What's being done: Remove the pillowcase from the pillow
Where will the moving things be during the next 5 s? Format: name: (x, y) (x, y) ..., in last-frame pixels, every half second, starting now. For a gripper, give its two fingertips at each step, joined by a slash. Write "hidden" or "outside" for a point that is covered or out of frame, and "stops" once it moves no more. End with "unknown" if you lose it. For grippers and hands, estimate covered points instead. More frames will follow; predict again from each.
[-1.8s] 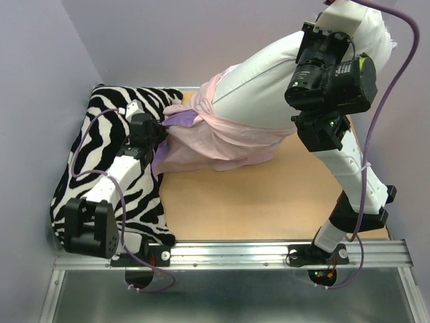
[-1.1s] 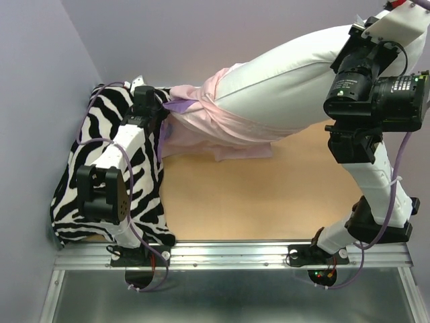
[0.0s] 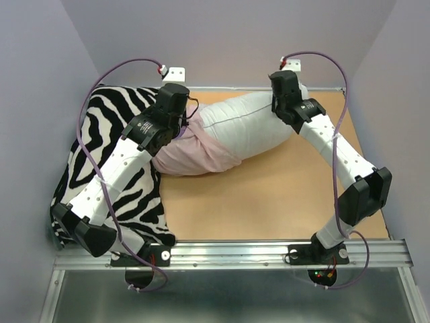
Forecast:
white pillow: (232, 131) (228, 123) (228, 121) (228, 120) (228, 120) (228, 118) (228, 115) (225, 108) (230, 118) (231, 120) (233, 122)
pink and purple pillowcase: (193, 148) (191, 136) (188, 134) (183, 129) (181, 127) (181, 125) (181, 122) (189, 122) (200, 152) stops
robot's left gripper: (177, 112)/(177, 112) (179, 96)/(183, 96) (166, 67)/(184, 65) (177, 109)/(194, 106) (190, 160)/(204, 156) (195, 161)/(214, 154) (201, 153)/(201, 153) (205, 142)/(205, 142) (213, 145)/(213, 145) (211, 158)/(211, 158) (216, 168)/(224, 170)
robot's right gripper: (279, 103)/(279, 103) (270, 99)/(284, 105) (269, 87)/(288, 93) (270, 81)/(288, 87) (267, 99)/(285, 104) (256, 137)/(273, 141) (252, 132)/(267, 135) (252, 136)/(267, 141) (254, 132)/(265, 143) (254, 131)/(261, 143) (258, 135)/(258, 135)

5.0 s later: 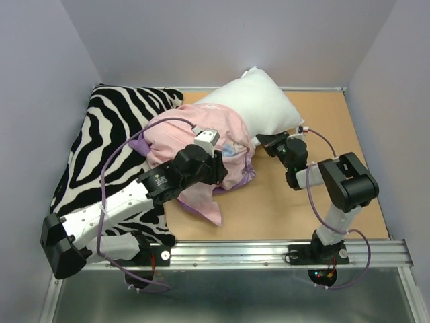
white pillow: (233, 122) (236, 124) (237, 124) (248, 120) (296, 111) (303, 105) (307, 94) (311, 78) (306, 82) (270, 137) (265, 143)
pink and purple pillowcase: (200, 155) (199, 153) (199, 152) (206, 145) (230, 129) (202, 141) (193, 144) (191, 138) (191, 145) (182, 148) (183, 150)
robot's left gripper: (218, 168)/(227, 171) (237, 163)/(248, 169) (238, 158)/(249, 164) (232, 156)/(232, 156) (192, 136)/(192, 136) (149, 137)/(149, 137) (140, 116)/(140, 116) (145, 103)/(145, 103) (153, 107)/(153, 107) (164, 111)/(164, 111) (183, 132)/(195, 131)
robot's right gripper: (258, 135)/(258, 135) (264, 131)/(264, 131) (264, 129)/(264, 129) (280, 114)/(280, 114) (321, 85)/(321, 85) (329, 76)/(329, 76) (333, 63)/(333, 63) (334, 37)/(334, 37) (327, 42)/(327, 42) (304, 124)/(304, 124) (300, 141)/(314, 152)

